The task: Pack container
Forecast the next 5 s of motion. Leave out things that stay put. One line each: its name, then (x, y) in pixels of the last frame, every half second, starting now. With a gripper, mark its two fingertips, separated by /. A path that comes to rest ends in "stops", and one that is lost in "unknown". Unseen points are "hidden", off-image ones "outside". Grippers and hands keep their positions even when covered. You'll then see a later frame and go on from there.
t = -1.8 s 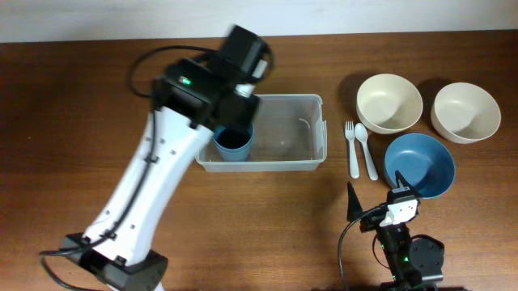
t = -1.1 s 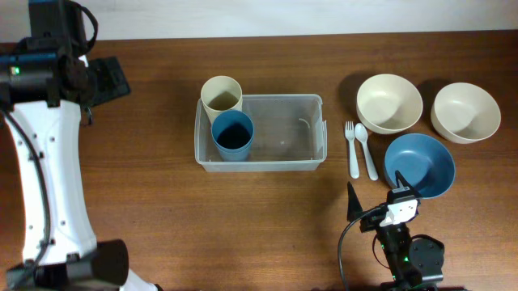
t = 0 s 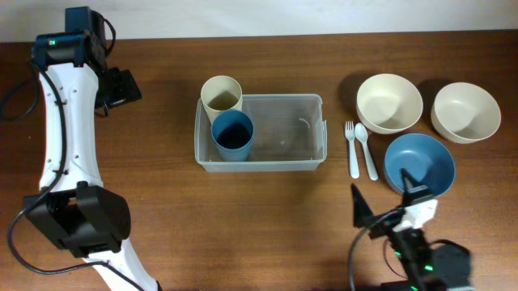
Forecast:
blue bowl: (419, 166) (419, 166) (419, 166) (419, 166) (419, 166) (419, 166) (418, 161) (416, 156) (415, 151) (362, 136) (296, 119)
robot's right gripper: (353, 184)/(397, 171) (392, 161)/(450, 146) (389, 132)/(439, 136) (455, 140)/(490, 170) (427, 172)/(453, 200) (422, 191)/(432, 201) (427, 195)/(427, 195) (423, 195)/(423, 195) (431, 181)/(431, 181) (397, 144)/(397, 144) (318, 126)/(318, 126)

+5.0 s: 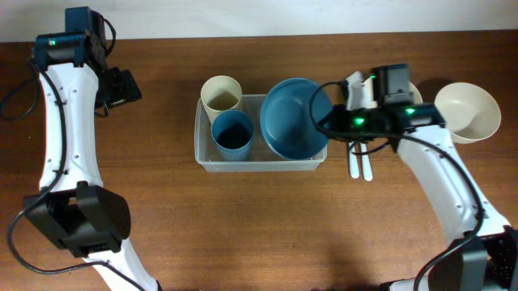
blue cup: (232, 136) (227, 137) (219, 138) (217, 138) (227, 137) stops
blue bowl: (296, 119) (285, 123) (278, 129) (275, 132) (278, 132) stops
cream bowl: (389, 103) (389, 103) (389, 103) (389, 103) (389, 103) (389, 103) (389, 103) (389, 103) (384, 106) (377, 110) (370, 113)
white plastic fork: (352, 150) (352, 150) (352, 150) (352, 150) (352, 150) (352, 150) (352, 150) (352, 150) (348, 151) (344, 153) (339, 154)
white plastic spoon: (364, 151) (364, 151) (364, 151) (364, 151) (364, 151) (364, 151) (364, 151) (364, 151) (363, 154) (361, 158) (359, 162)
robot's right gripper: (318, 126)/(318, 126) (310, 133)/(310, 133) (301, 137)/(303, 137) (294, 136)/(305, 139) (292, 137)/(307, 140) (296, 120)/(312, 123) (358, 98)/(379, 105) (397, 110)/(417, 123) (386, 123)/(403, 135) (388, 134)/(391, 137) (389, 136)/(389, 136)

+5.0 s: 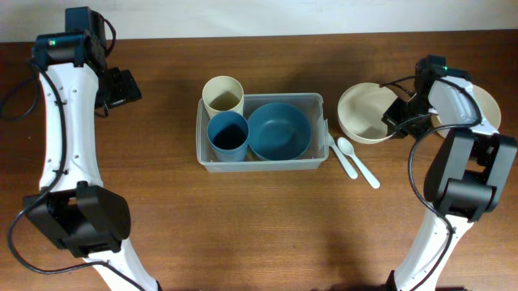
cream bowl: (370, 113) (384, 101) (387, 83) (354, 84) (308, 108) (290, 117) (284, 123) (281, 128) stops
robot's right gripper: (389, 136)/(389, 136) (420, 112)/(420, 112) (410, 100)/(410, 100) (375, 99)/(375, 99) (334, 114)/(334, 114) (319, 118)/(319, 118) (316, 119)/(316, 119) (298, 120)/(319, 118) (315, 109)/(339, 110) (423, 79)/(446, 93) (463, 118)/(482, 139)

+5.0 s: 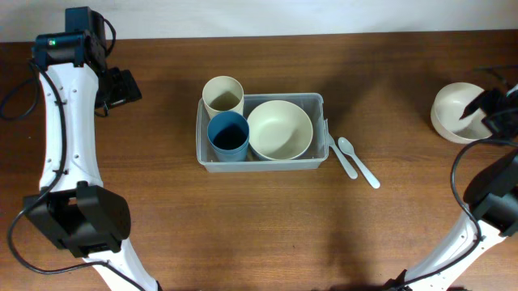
cream bowl: (465, 113) (461, 117) (454, 116) (436, 111) (426, 86) (358, 87) (308, 96) (284, 118) (283, 121) (280, 129) (281, 129)
robot's right gripper: (463, 118)/(482, 139) (455, 137)/(470, 155) (459, 145)/(461, 148) (449, 139)/(449, 139) (429, 109)/(429, 109) (365, 88)/(365, 88) (327, 111)/(327, 111) (311, 121)/(311, 121) (306, 123)/(313, 123) (299, 125)/(315, 124) (322, 108)/(336, 108)

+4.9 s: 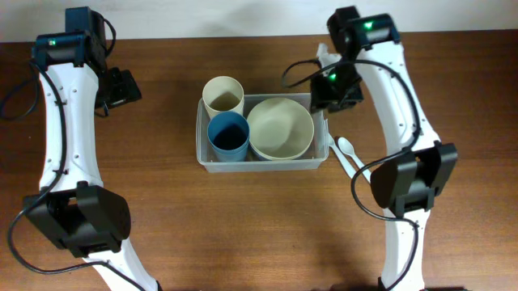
robot's right gripper: (313, 111)/(327, 111) (364, 105)/(379, 107) (384, 142)/(405, 145) (369, 164)/(391, 168) (352, 149)/(374, 147) (355, 155)/(376, 152) (354, 163)/(376, 160) (353, 162)/(374, 159) (354, 158)/(370, 156) (355, 155)/(367, 154) (357, 154)/(362, 153)

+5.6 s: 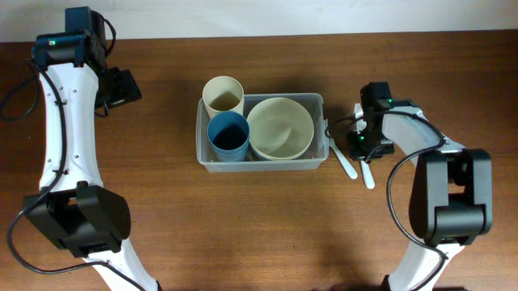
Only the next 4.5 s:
white plastic spoon: (363, 161) (363, 161) (363, 161) (364, 161) (365, 160) (364, 160) (364, 161) (364, 159) (364, 144) (364, 129)
robot's right gripper: (359, 156)/(362, 156) (366, 134)/(370, 134) (358, 152)/(369, 152) (356, 158)/(367, 157) (360, 156)/(363, 156) (361, 156)/(362, 156) (361, 156)/(361, 156) (362, 155)/(362, 155) (364, 148)/(364, 148) (363, 123)/(363, 123)

